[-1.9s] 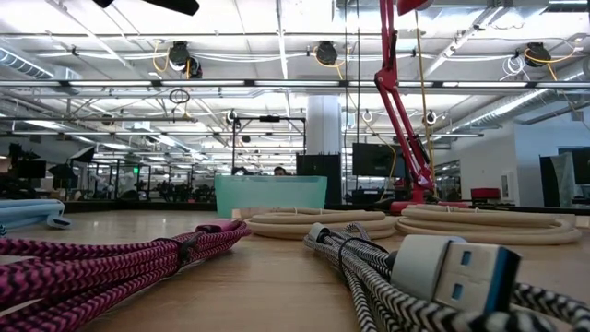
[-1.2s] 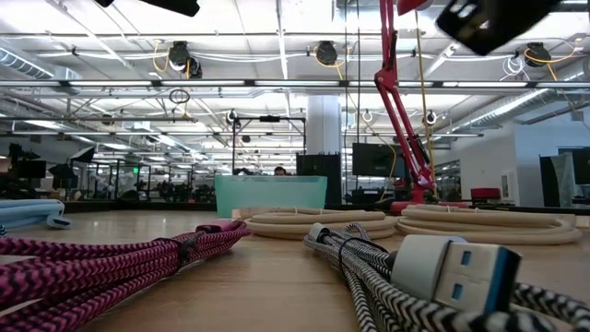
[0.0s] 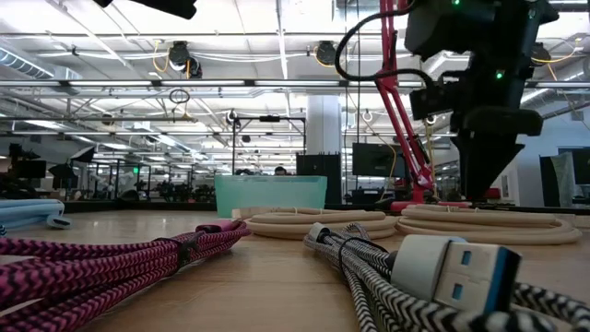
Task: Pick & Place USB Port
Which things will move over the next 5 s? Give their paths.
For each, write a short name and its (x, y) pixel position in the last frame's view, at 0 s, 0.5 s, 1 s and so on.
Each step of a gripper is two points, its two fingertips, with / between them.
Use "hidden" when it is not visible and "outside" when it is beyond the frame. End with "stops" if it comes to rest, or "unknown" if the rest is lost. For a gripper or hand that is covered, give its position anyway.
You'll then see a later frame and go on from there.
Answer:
light blue coiled cable: hidden hidden hidden hidden hidden hidden hidden hidden (551, 120) (540, 99) (557, 108)
beige coiled cable: (318, 223) (318, 223) (318, 223) (318, 223) (318, 223) (318, 223) (318, 223) (314, 223) (292, 223) (267, 222) (267, 222)
beige coiled cable: (488, 225) (488, 225) (488, 225) (488, 225) (488, 225) (488, 225) (488, 225) (479, 224) (447, 222) (433, 221) (472, 222)
robot's left gripper: (195, 12)/(196, 0) (188, 41)/(189, 31) stops
robot's right gripper: (469, 190)/(466, 185) (473, 194)/(468, 191) outside outside outside outside outside outside (552, 110)/(552, 110) (529, 102)/(529, 102) (579, 103)/(579, 103)

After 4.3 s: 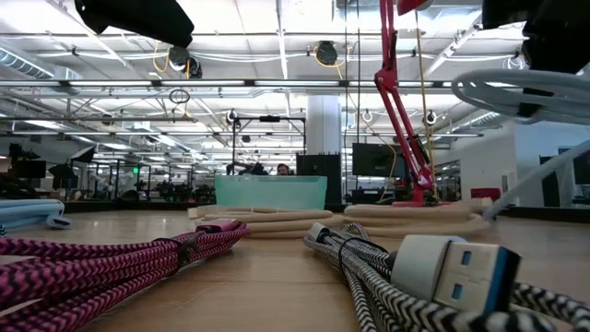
light blue coiled cable: (533, 96) (550, 105) (567, 114) (581, 121) hidden (535, 28) (470, 7) hidden (396, 6) (389, 8) (367, 15)
beige coiled cable: (417, 220) (456, 222) (496, 223) (527, 224) stops
robot's left gripper: (192, 41)/(193, 30) (190, 40)/(191, 29) (190, 40)/(191, 29) (190, 40)/(191, 29) (190, 40)/(191, 29) (193, 40)/(195, 30) (188, 104)/(198, 95) (218, 5)/outside outside outside outside
robot's right gripper: (522, 100)/(522, 100) (549, 104)/(549, 104) outside outside outside outside outside outside outside outside outside

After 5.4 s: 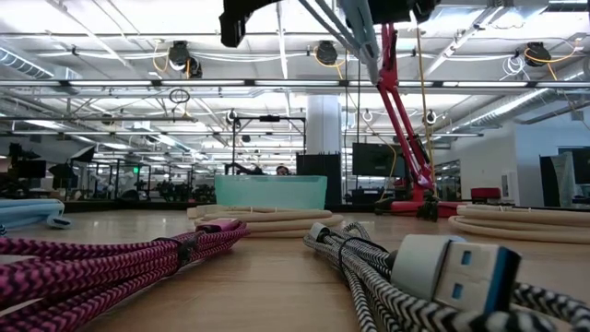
light blue coiled cable: (347, 23) (345, 28) (346, 30) (337, 39) (284, 81) (262, 79) (268, 120) (264, 138) (258, 106) (252, 47) (259, 14)
robot's left gripper: outside outside (323, 15)/outside (319, 24)/outside (279, 51)/(281, 47) (244, 51)/(245, 48) (265, 103)/(266, 100) (256, 125)/(256, 123) (245, 94)/(244, 91) (231, 14)/(229, 9) outside
robot's right gripper: (345, 14)/(346, 14) (341, 25)/(342, 25) (343, 28)/(343, 29) (345, 35)/(345, 35) outside/(338, 9) outside outside outside outside/(352, 1) outside outside

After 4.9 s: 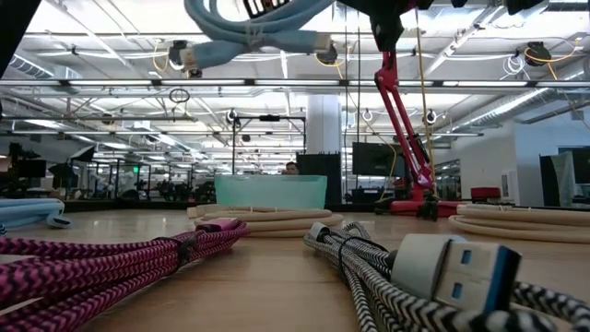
light blue coiled cable: (258, 13) (262, 18) (266, 22) (264, 25) (266, 25) (282, 25) (288, 23) (290, 16) hidden hidden hidden
robot's right gripper: outside outside outside outside outside/(321, 2) outside/(319, 3) outside outside outside outside outside

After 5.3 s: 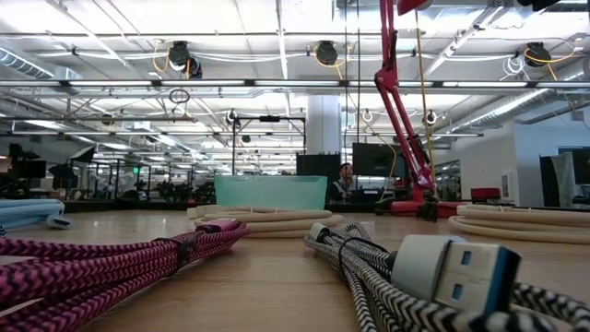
robot's right gripper: outside outside outside outside outside outside outside outside outside outside (297, 67)/(298, 68)

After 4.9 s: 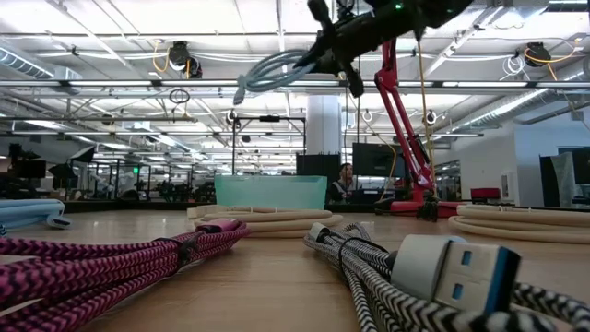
light blue coiled cable: (274, 73) (270, 87) (267, 101) (293, 103) (309, 35) hidden hidden hidden hidden hidden hidden
robot's left gripper: outside outside (173, 17)/(173, 19) (208, 50)/(217, 63) (233, 69)/(239, 72) (224, 4)/(225, 8) (268, 29)/(267, 40) outside/(242, 9) outside outside outside
robot's right gripper: (296, 60)/(296, 61) (282, 130)/(282, 131) (278, 108)/(278, 109) (308, 77)/(309, 78) outside/(329, 0) outside outside outside outside outside outside

